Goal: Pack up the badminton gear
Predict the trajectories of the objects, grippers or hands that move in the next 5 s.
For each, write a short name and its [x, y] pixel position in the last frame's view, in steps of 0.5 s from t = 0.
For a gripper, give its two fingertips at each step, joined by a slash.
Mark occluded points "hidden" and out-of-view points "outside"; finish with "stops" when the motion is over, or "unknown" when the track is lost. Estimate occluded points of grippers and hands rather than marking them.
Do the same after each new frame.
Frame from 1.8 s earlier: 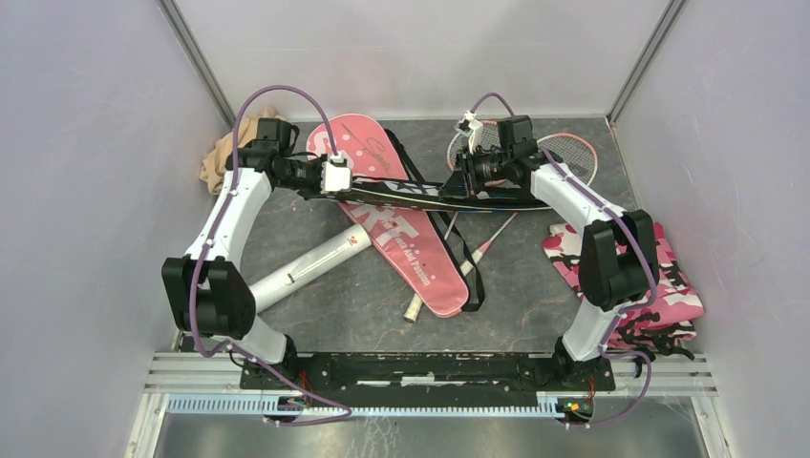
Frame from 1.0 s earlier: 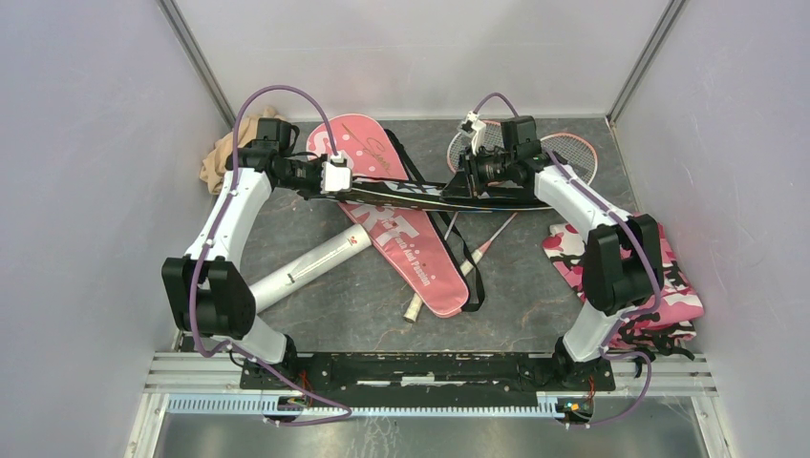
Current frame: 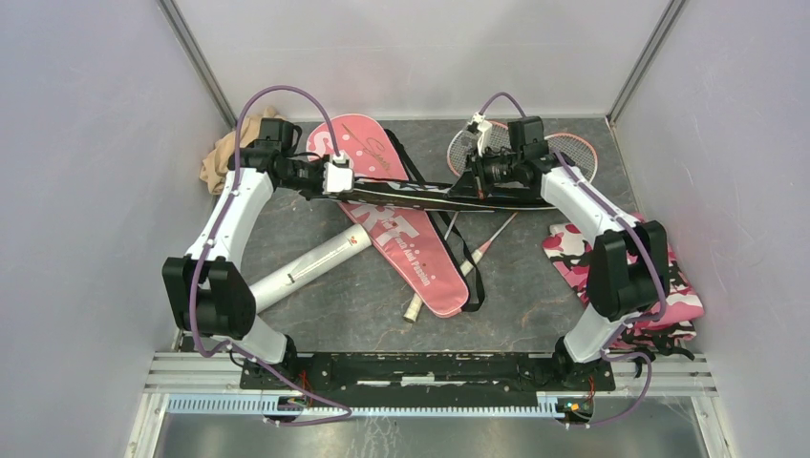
robot's right gripper: [450, 192]/[450, 192] [461, 187]/[461, 187] [484, 190]/[484, 190] [463, 187]/[472, 172] [447, 199]/[452, 192] [448, 194]/[449, 192] [454, 195]/[454, 193] [476, 193]/[476, 193] [473, 199]/[476, 190] [439, 203]/[444, 194] [442, 197]/[443, 196]

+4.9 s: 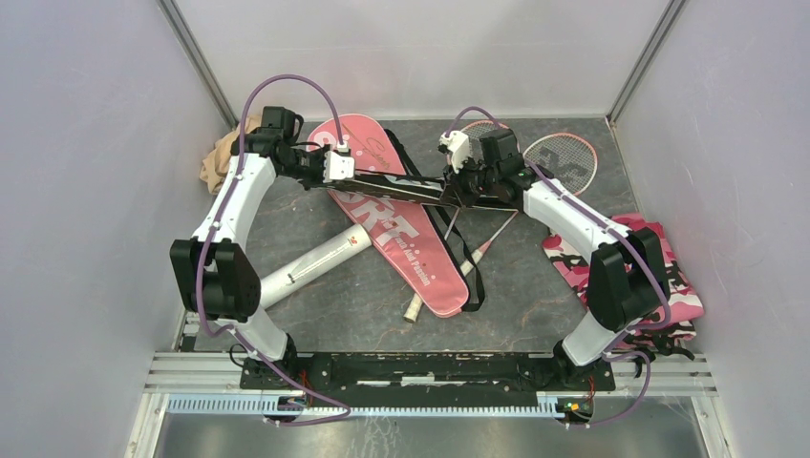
black racket bag: [429, 190] [430, 191] [432, 191] [434, 192] [438, 192] [439, 190] [439, 189] [439, 186] [418, 171] [372, 148] [313, 145]
robot's left gripper: [345, 175]/[345, 181] [345, 176]/[345, 182] [346, 176]/[346, 182] [346, 173]/[345, 179] [344, 169]/[344, 175] [339, 165]/[339, 171] [339, 164]/[339, 170] [343, 165]/[342, 171] [344, 162]/[344, 168] [308, 113]/[312, 117] [244, 124]/[250, 127]
robot's right gripper: [441, 199]/[443, 196] [444, 196]/[444, 196] [452, 196]/[452, 196] [470, 199]/[470, 199] [512, 205]/[512, 205] [560, 212]/[560, 212] [576, 215]/[576, 215] [580, 210]/[580, 210] [580, 204]/[580, 204] [571, 172]/[592, 156] [551, 179]/[570, 163]

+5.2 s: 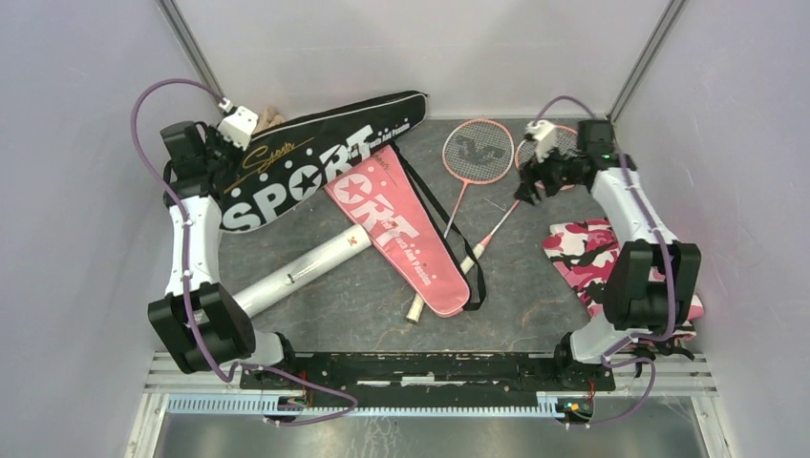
black racket bag: [301, 159] [299, 174] [302, 193] [306, 194] [316, 193] [335, 191] stops
pink racket bag: [383, 210] [380, 211] [380, 211] [380, 213] [405, 208] [450, 195] [489, 180] [480, 179] [455, 184] [430, 190] [408, 203]
robot's left gripper: [232, 148]/[238, 151] [210, 175]/[220, 180] [216, 183]/[244, 199] [259, 169]/[286, 191] [310, 169]/[335, 192] [320, 158]/[347, 176] [323, 154]/[352, 167] [329, 154]/[358, 163] [320, 144]/[351, 150] [333, 150]/[362, 157] [343, 167]/[370, 166]
robot's right gripper: [514, 195]/[531, 177] [424, 206]/[439, 187] [413, 217]/[429, 200] [414, 219]/[420, 214] [430, 194]/[430, 194] [474, 161]/[474, 161] [497, 127]/[497, 127] [511, 95]/[511, 95] [478, 111]/[478, 111] [451, 181]/[451, 181] [420, 203]/[422, 202]

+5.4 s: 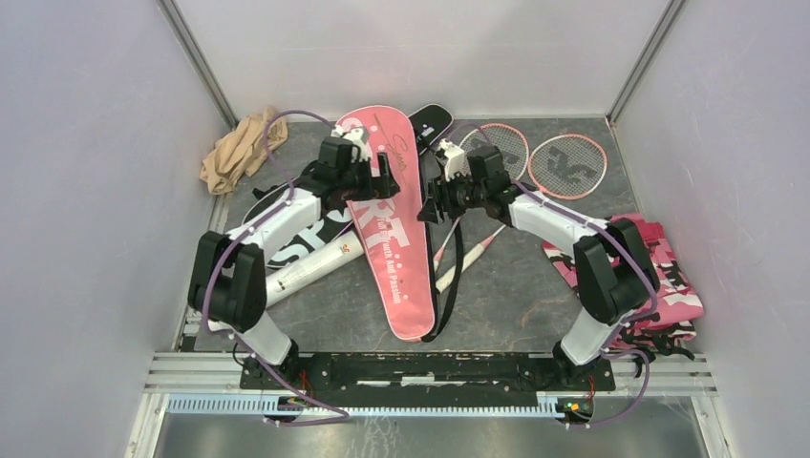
white shuttlecock tube: [285, 282] [285, 282] [285, 282] [280, 287] [276, 292] stops
robot's left gripper: [370, 191]/[398, 188] [401, 185]/[432, 190] [395, 198]/[421, 206] [410, 198]/[412, 199] [414, 191]/[415, 192] [418, 206]/[424, 208] [410, 206]/[429, 213] [415, 213]/[434, 224] [422, 218]/[426, 221] [422, 213]/[422, 213] [428, 201]/[428, 201]
robot's right gripper: [420, 216]/[434, 208] [478, 208]/[496, 197] [487, 219]/[504, 210] [487, 220]/[503, 212] [455, 212]/[469, 205] [439, 201]/[452, 200] [440, 195]/[453, 195] [477, 195]/[491, 196] [479, 206]/[492, 207] [468, 204]/[481, 204] [437, 197]/[447, 197]

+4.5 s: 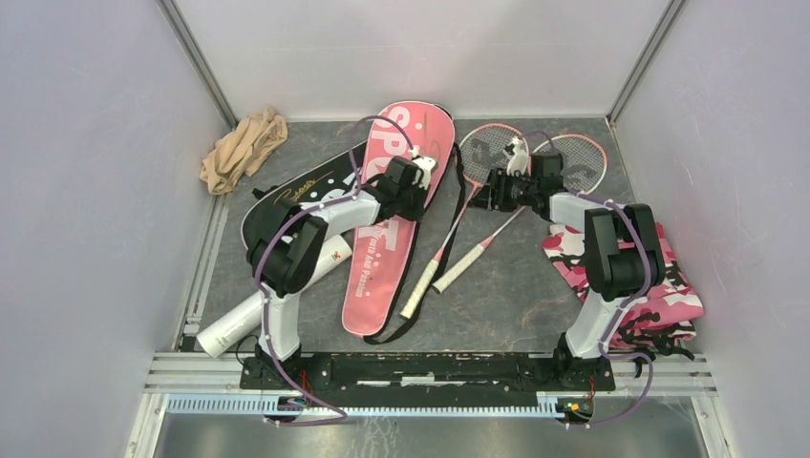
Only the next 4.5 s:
robot's left gripper: [422, 212]/[422, 212] [428, 201]/[428, 201] [431, 209]/[431, 209] [428, 208]/[428, 208] [427, 203]/[427, 203] [430, 200]/[430, 200] [424, 202]/[424, 202] [424, 207]/[430, 210] [415, 194]/[428, 203] [422, 192]/[422, 192]
robot's right gripper: [468, 204]/[480, 204] [437, 197]/[447, 197] [434, 198]/[438, 198] [435, 197]/[435, 197] [439, 198]/[445, 197] [437, 203]/[444, 202] [441, 200]/[441, 200] stops

